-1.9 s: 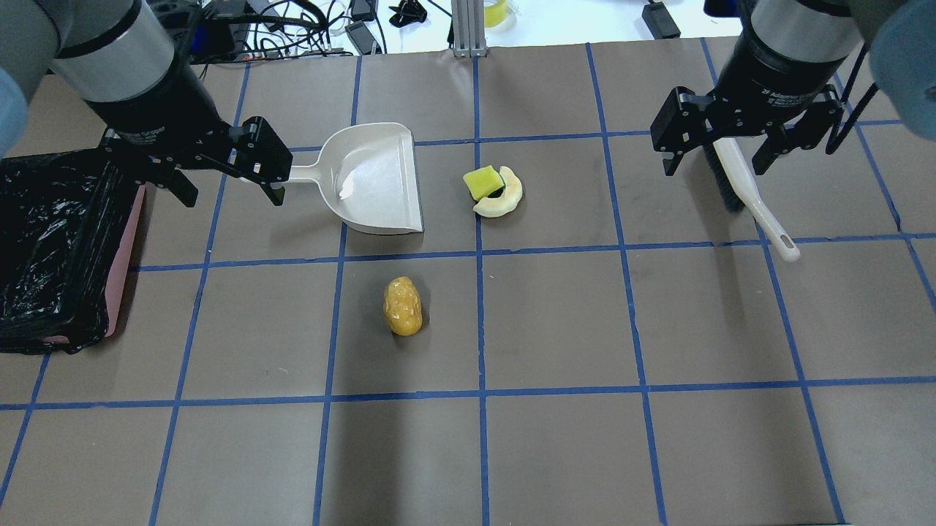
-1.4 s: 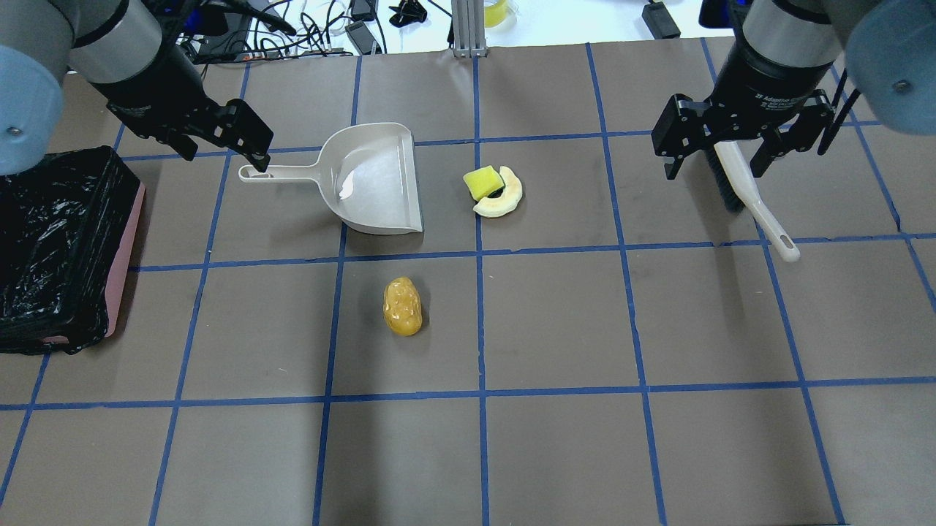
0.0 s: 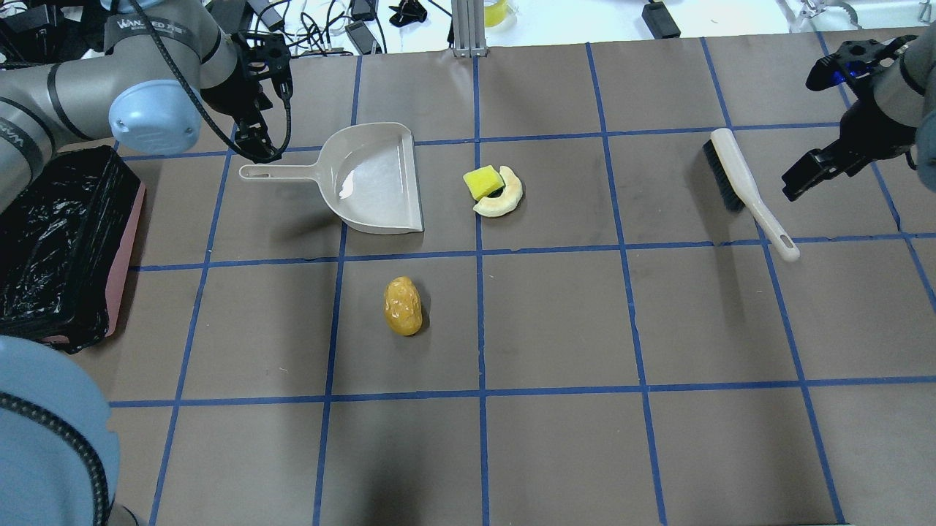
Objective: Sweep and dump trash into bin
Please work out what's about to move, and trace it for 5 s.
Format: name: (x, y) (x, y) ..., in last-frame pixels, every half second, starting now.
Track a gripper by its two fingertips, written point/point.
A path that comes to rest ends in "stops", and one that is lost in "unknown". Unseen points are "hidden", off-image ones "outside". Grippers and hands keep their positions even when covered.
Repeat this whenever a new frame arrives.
white hand brush with black bristles: (746, 188) (746, 188) (746, 188) (746, 188) (746, 188) (747, 192) (746, 180) (675, 173) (594, 181) (541, 189) (510, 199)
robot's left gripper: (269, 114)/(277, 160) (287, 143)/(288, 185) (296, 158)/(297, 198) (305, 170)/(305, 208) (313, 177)/(313, 208) (319, 192)/(319, 202) (320, 194)/(320, 198) stops
robot's right gripper: (785, 198)/(838, 176) (771, 205)/(820, 186) (754, 216)/(806, 208) (744, 235)/(792, 229) (749, 235)/(785, 230) (756, 241)/(770, 239) (757, 230)/(771, 229) (686, 222)/(701, 220) (593, 229)/(608, 229) (538, 239)/(553, 239) (511, 253)/(525, 253)

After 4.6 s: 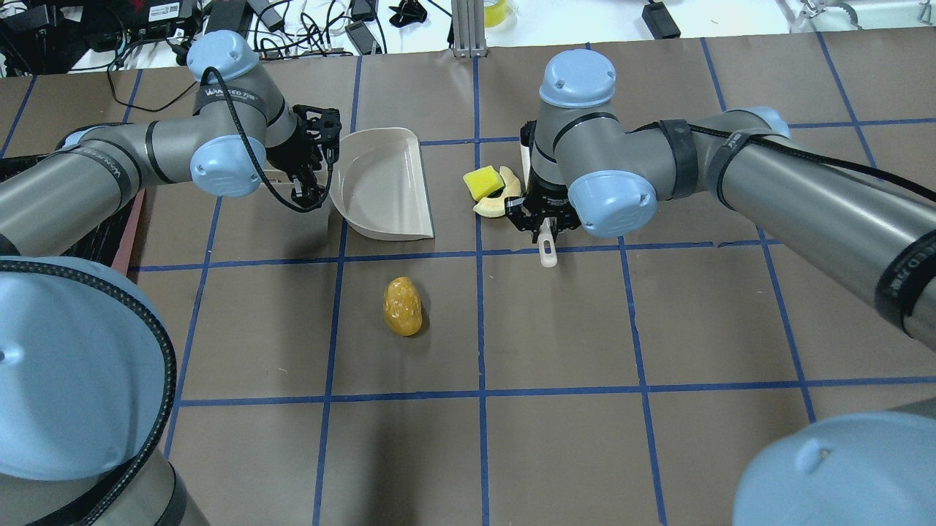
beige dustpan: (366, 184) (364, 184) (364, 184) (363, 184) (363, 184) (346, 184) (319, 206) (308, 242) (309, 261) (308, 273) (307, 281)
white hand brush with black bristles: (535, 190) (506, 200) (460, 199) (412, 196) (399, 179) (437, 162) (466, 210) (458, 277) (437, 304) (413, 314) (373, 298)
yellow-green sponge piece: (483, 181) (471, 185) hidden hidden (351, 194) (336, 195) (308, 217) (298, 255) (302, 276) (303, 289) (299, 295)
pale curved peel piece: (502, 196) (483, 202) hidden hidden (371, 206) (354, 205) (326, 227) (317, 263) (321, 283) (323, 293) hidden
robot's left gripper: (325, 193)/(325, 197) (324, 192)/(324, 196) (324, 190)/(324, 194) (323, 189)/(323, 193) (323, 188)/(323, 192) (299, 189)/(299, 192) (267, 206)/(266, 210) (267, 252)/(266, 256) (270, 272)/(269, 277) (270, 279)/(269, 284) (271, 285)/(270, 290)
robot's right gripper: (535, 240)/(549, 240) (505, 254)/(519, 254) (436, 246)/(450, 248) (371, 248)/(385, 252) (387, 232)/(402, 235) (447, 213)/(463, 215) (470, 272)/(485, 276) (438, 334)/(453, 337) (422, 362)/(438, 365) (392, 362)/(407, 367) (346, 343)/(361, 349)

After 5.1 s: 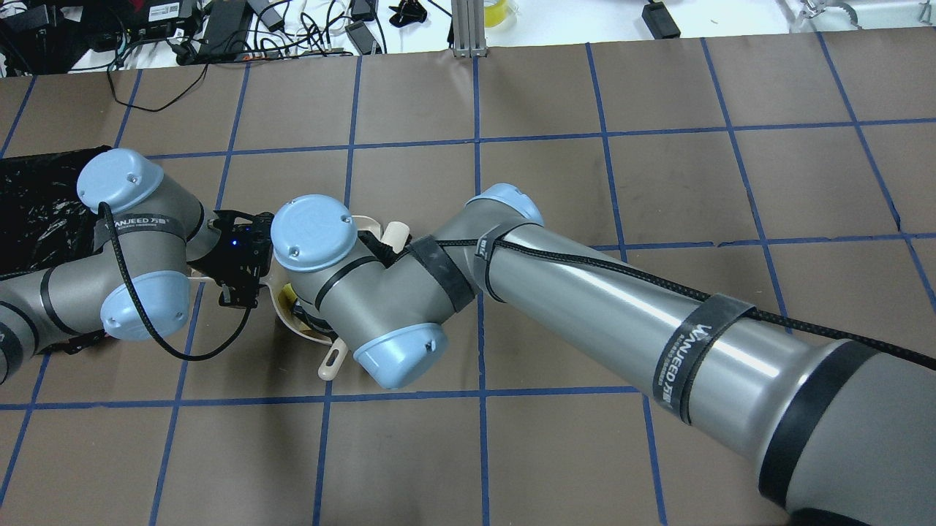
beige dustpan: (307, 281) (286, 282) (276, 280) (246, 241) (188, 205) (69, 198) (22, 200) hidden hidden hidden (3, 183)
white hand brush with black bristles: (364, 295) (368, 290) (389, 276) (487, 210) (602, 175) (704, 164) (737, 163) (744, 168) (749, 172) stops
yellow-green sponge piece: (297, 295) (280, 293) (270, 287) (238, 256) (175, 222) (46, 219) (3, 221) hidden hidden (89, 196) (89, 196)
pale curved peel piece: hidden (297, 302) (292, 293) (256, 263) (198, 230) (73, 223) (26, 224) hidden hidden (60, 256) (60, 256)
orange-brown potato-like lump: hidden hidden (327, 298) (296, 256) (237, 215) (111, 195) (60, 204) (46, 261) (35, 304) stops
robot's left gripper: (269, 284)/(269, 289) (248, 281)/(248, 285) (240, 270)/(240, 275) (210, 260)/(210, 265) (150, 225)/(150, 230) (10, 227)/(11, 231) outside outside outside outside outside
robot's right gripper: (339, 340)/(353, 346) (348, 334)/(362, 339) (391, 317)/(407, 320) (489, 273)/(507, 273) (604, 236)/(622, 234) (716, 215)/(733, 215) (751, 213)/(767, 213) (749, 218)/(764, 218) (752, 222)/(767, 223) stops

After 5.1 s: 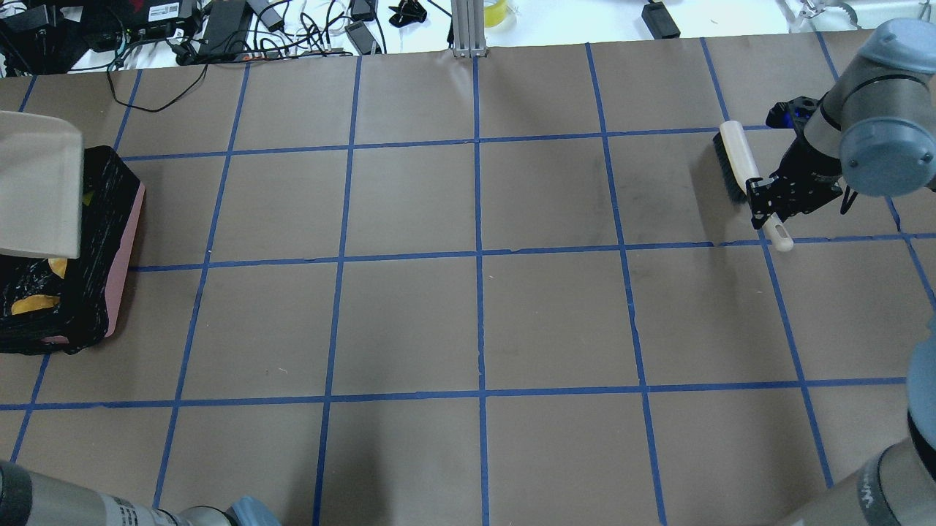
beige dustpan: (3, 183) (153, 142) (295, 148) (314, 168) (319, 176) stops
robot's left gripper: outside (155, 133)/(154, 138) (249, 143)/(248, 148) (278, 168)/(277, 173) (282, 171)/(281, 175) (282, 157)/(277, 184) (275, 140)/(274, 177) (257, 127)/(274, 164) (211, 133)/(259, 159) (183, 154)/(256, 163) (188, 166)/(266, 167)
robot's right gripper: (752, 228)/(766, 228) (749, 231)/(763, 232) (749, 230)/(764, 231) (738, 225)/(782, 227) (739, 222)/(787, 225) (746, 214)/(798, 217) (765, 172)/(832, 176) (681, 144)/(754, 148) (655, 148)/(733, 151) (660, 147)/(741, 150) (660, 151)/(741, 154)

